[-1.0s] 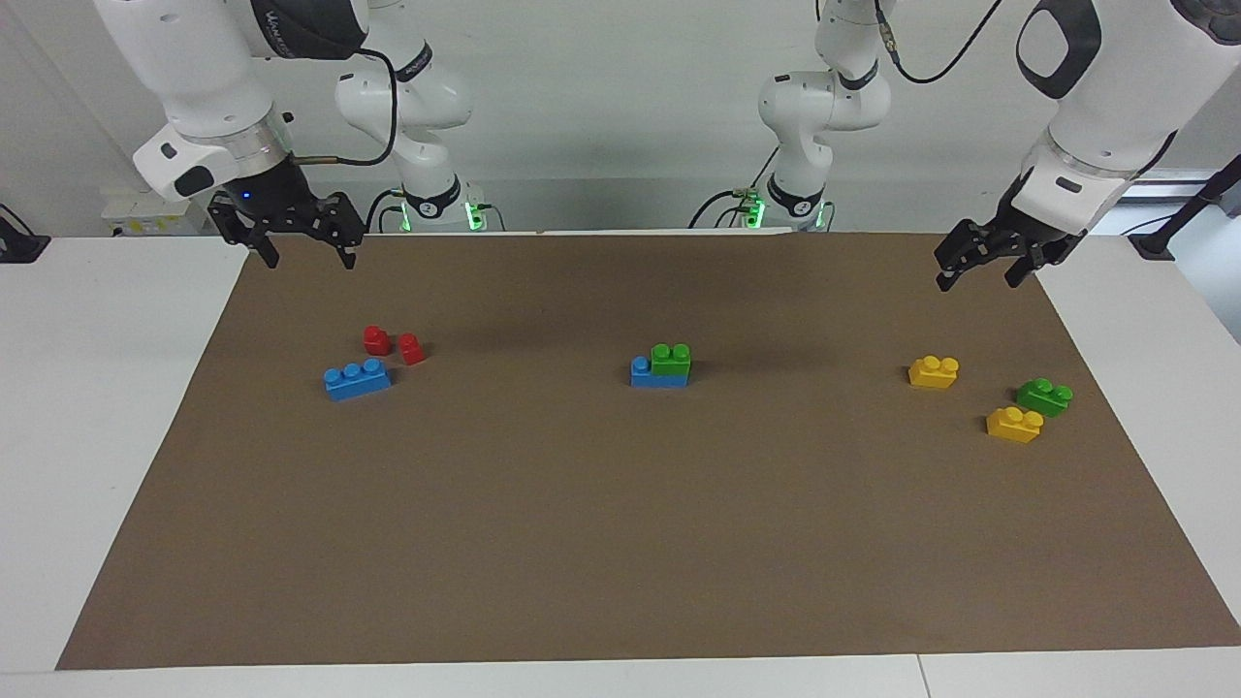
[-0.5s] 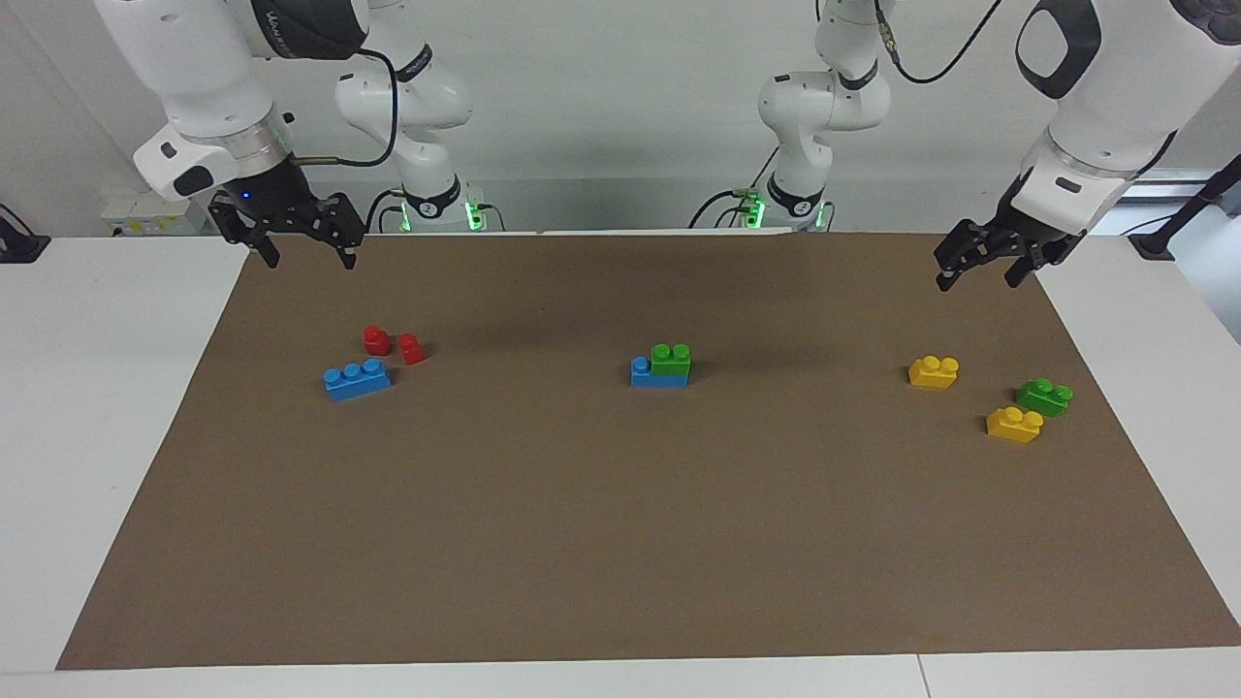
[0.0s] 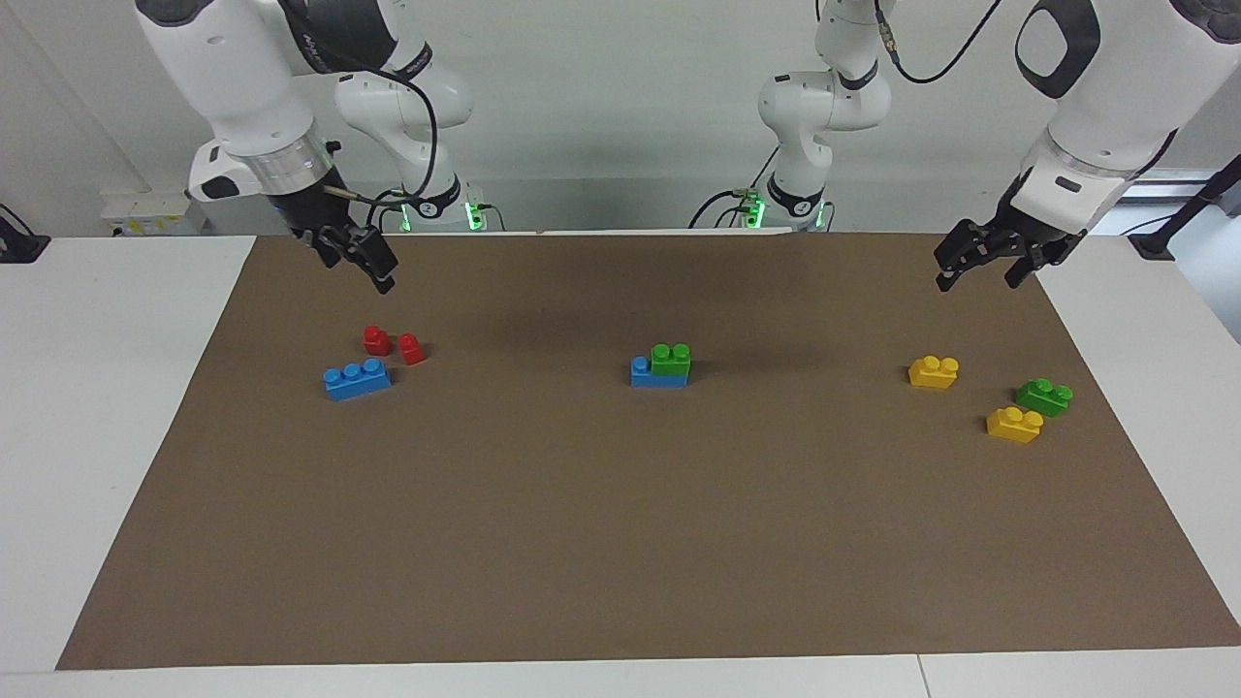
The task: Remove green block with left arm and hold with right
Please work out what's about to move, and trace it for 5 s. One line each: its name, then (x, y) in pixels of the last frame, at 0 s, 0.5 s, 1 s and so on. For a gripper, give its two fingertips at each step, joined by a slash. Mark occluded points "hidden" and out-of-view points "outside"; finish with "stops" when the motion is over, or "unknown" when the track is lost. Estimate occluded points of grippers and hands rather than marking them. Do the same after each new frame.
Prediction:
robot's left gripper: (947, 286)/(1011, 282) (944, 291)/(1005, 282) (872, 305)/(916, 278) (809, 312)/(829, 271) (748, 331)/(746, 287) (704, 350)/(695, 308) (689, 358)/(677, 317) (688, 369)/(674, 329) (687, 376)/(674, 336) (687, 380)/(676, 344) (681, 371)/(676, 357)
robot's right gripper: (339, 265)/(388, 289) (473, 283)/(490, 327) (557, 317)/(568, 364) (585, 328)/(593, 373) (610, 343)/(616, 387) (624, 348)/(630, 391) (631, 349)/(637, 390) (638, 354)/(643, 390) (641, 368)/(643, 382) stops

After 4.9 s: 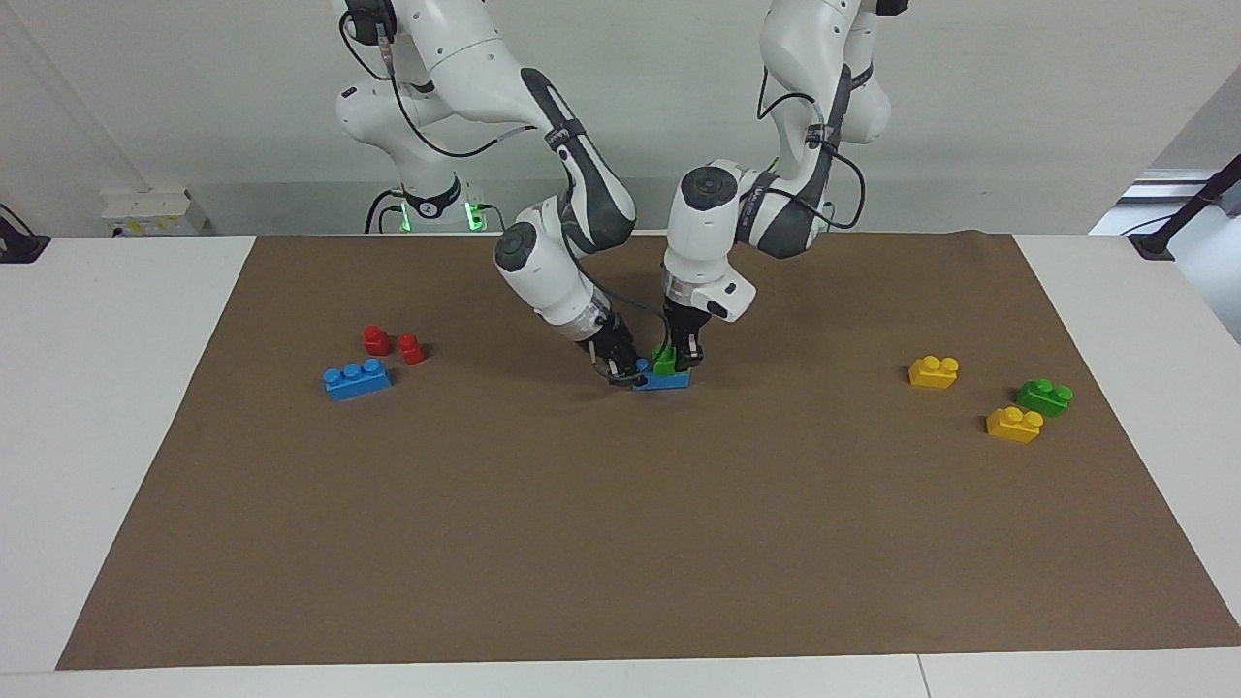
green block: (671, 359) (695, 342) (792, 353) (892, 373) (917, 406) (923, 429) (927, 439) stops
long blue block: (661, 374) (660, 376) (584, 383) (462, 395) (427, 402) (420, 404) stops
robot's left gripper: (680, 372)/(676, 357) (699, 357)/(694, 343) (804, 367)/(801, 351) (916, 385)/(915, 370) (929, 422)/(931, 407) (929, 447)/(933, 433) (936, 459)/(943, 435) (954, 458)/(973, 420) (964, 387)/(1005, 363) (962, 308)/(1018, 297) (942, 264)/(1003, 257)
robot's right gripper: (641, 369)/(643, 383) (641, 370)/(643, 385) (569, 381)/(572, 397) (431, 395)/(433, 412) (410, 398)/(411, 415) (398, 403)/(399, 419) (398, 407)/(398, 422) (400, 405)/(400, 425) (373, 372)/(380, 413) (311, 310)/(348, 336) (298, 255)/(357, 265)

